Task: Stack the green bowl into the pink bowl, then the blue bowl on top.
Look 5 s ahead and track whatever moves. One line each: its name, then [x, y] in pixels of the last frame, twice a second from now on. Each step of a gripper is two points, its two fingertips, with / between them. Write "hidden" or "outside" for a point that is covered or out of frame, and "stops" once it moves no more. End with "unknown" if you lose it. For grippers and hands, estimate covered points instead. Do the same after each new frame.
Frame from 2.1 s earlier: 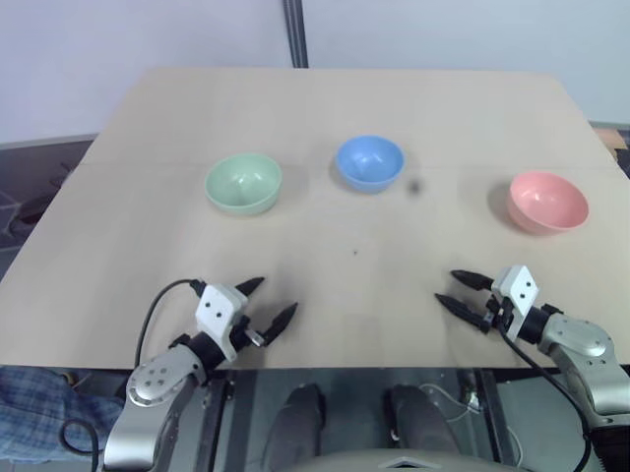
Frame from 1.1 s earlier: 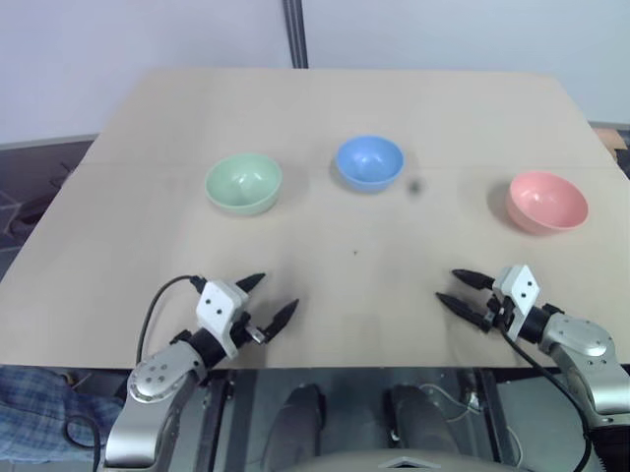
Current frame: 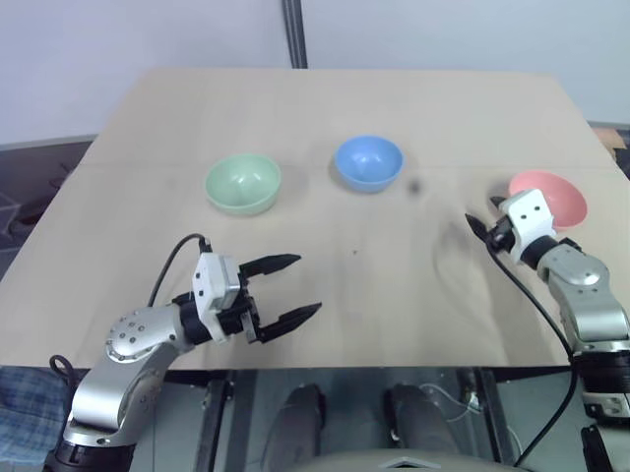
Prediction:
pink bowl: [547, 203] [553, 198] [541, 199] [525, 197] [475, 204] [411, 233] [388, 243] stops
left gripper: [301, 257]/[322, 303] [304, 255]/[325, 301] [304, 254]/[325, 301] [305, 254]/[326, 301] [303, 252]/[324, 298] [300, 251]/[322, 296] [295, 247]/[318, 291] [283, 236]/[309, 275] [248, 216]/[276, 252] [220, 199]/[249, 234] [225, 187]/[253, 225]
right gripper: [490, 198]/[465, 213] [511, 191]/[482, 201] [515, 190]/[486, 198] [504, 202]/[481, 209] [467, 220]/[447, 230] [408, 243]/[400, 269] [395, 236]/[389, 283] [426, 214]/[414, 264] [457, 202]/[445, 253] [477, 189]/[466, 242] [478, 171]/[460, 224]

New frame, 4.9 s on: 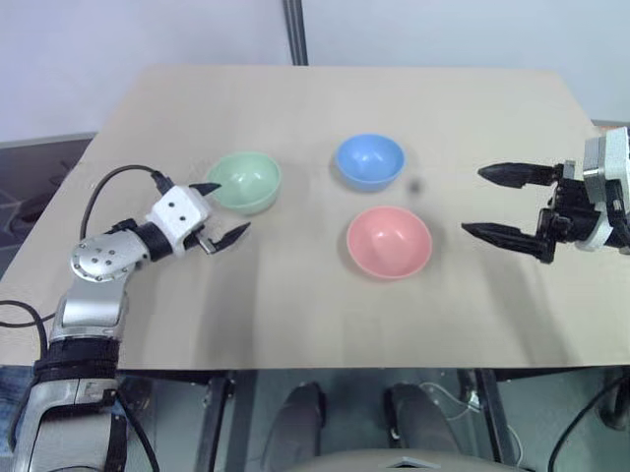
green bowl: [243, 184] [240, 183] [235, 184] [254, 179] [345, 198] [371, 195] [394, 201] [388, 236] stops
left gripper: [222, 185]/[251, 222] [239, 198]/[262, 236] [248, 210]/[258, 223] [268, 208]/[273, 213] [331, 237]/[334, 245] [351, 236]/[349, 242] [375, 236]/[368, 247] [397, 194]/[370, 245] [304, 163]/[306, 203] [233, 155]/[251, 187] [216, 174]/[233, 206]
right gripper: [477, 172]/[461, 225] [479, 167]/[459, 217] [481, 167]/[459, 217] [485, 166]/[463, 215] [486, 167]/[464, 216] [484, 171]/[462, 220] [483, 171]/[461, 219] [483, 176]/[461, 224] [475, 162]/[451, 206] [442, 144]/[419, 186] [385, 143]/[371, 185]

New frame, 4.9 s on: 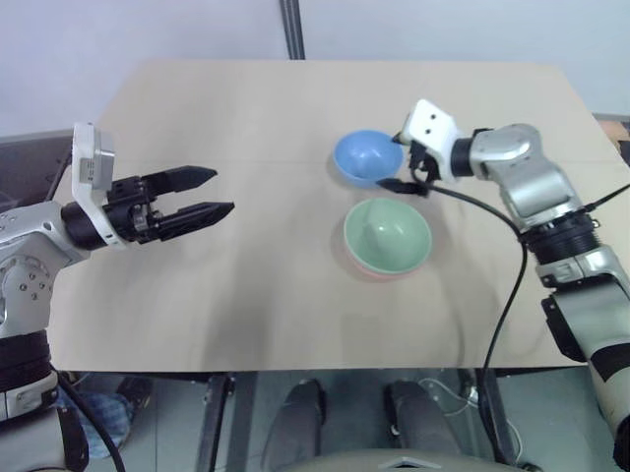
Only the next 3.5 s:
blue bowl: [369, 163] [364, 156] [367, 146] [368, 122] [370, 163] [373, 204] [383, 227] [388, 230]
left gripper: [218, 173]/[234, 205] [210, 179]/[229, 210] [208, 174]/[229, 207] [209, 169]/[230, 204] [228, 166]/[243, 204] [248, 163]/[255, 205] [251, 161]/[261, 202] [250, 187]/[267, 225]
right gripper: [391, 140]/[375, 183] [364, 157]/[354, 193] [353, 165]/[350, 174] [359, 147]/[356, 156] [369, 186]/[370, 200] [378, 225]/[384, 244] [387, 206]/[394, 250] [460, 204]/[455, 243]

